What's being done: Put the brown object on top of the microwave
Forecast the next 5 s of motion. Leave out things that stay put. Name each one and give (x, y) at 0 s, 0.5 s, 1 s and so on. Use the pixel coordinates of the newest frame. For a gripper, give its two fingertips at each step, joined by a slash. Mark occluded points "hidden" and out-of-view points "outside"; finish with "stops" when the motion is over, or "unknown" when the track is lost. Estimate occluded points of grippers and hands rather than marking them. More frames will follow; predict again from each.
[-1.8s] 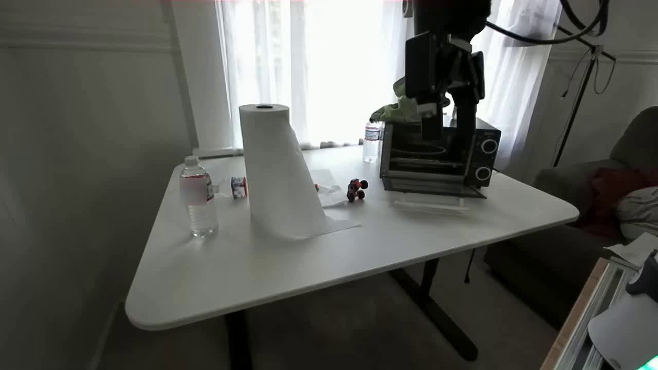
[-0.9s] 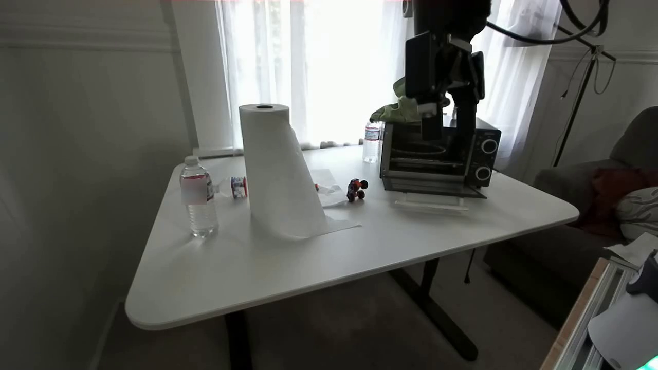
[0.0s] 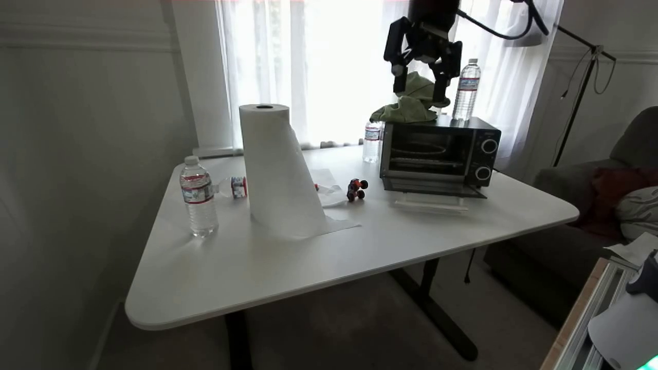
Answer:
gripper: (437, 102)/(401, 94) (409, 122)/(378, 121) (381, 147)/(353, 148) (375, 152)/(347, 152) (365, 150)/(337, 150) (356, 156)/(330, 157) (355, 166)/(331, 168) (359, 172)/(336, 176) (360, 177)/(340, 182) (360, 184)/(348, 188) (359, 185)/(352, 187)

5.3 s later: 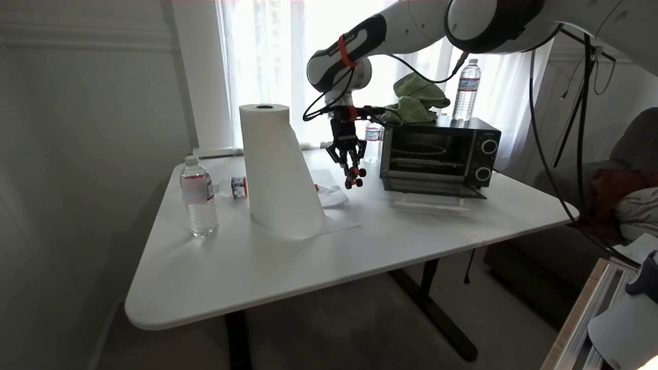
red toy monster truck: (355, 177) (348, 152) (356, 125) (375, 110) (404, 100) (432, 93) (447, 94) (444, 103) (446, 114) (452, 118) (453, 119)
gripper: (357, 173)/(350, 175) (352, 148)/(343, 149) (363, 122)/(354, 120) (381, 105)/(372, 103) (410, 96)/(401, 94) (441, 88)/(431, 86) (460, 89)/(450, 86) (448, 97)/(440, 94) (453, 111)/(446, 109) (460, 110)/(452, 108) (456, 106)/(438, 101)

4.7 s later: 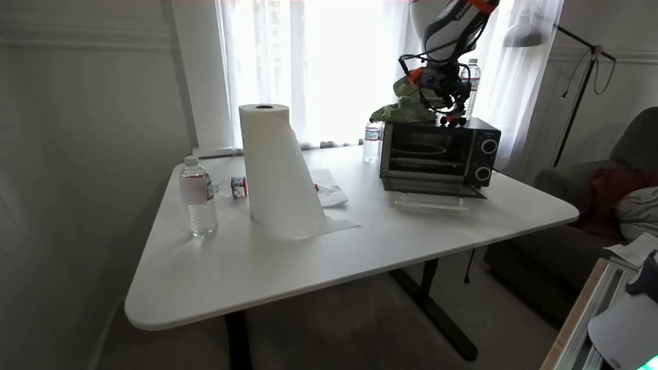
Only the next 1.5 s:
gripper: (461, 109)/(451, 106) (450, 105)/(428, 100) (433, 109)/(404, 108) (429, 115)/(397, 119)

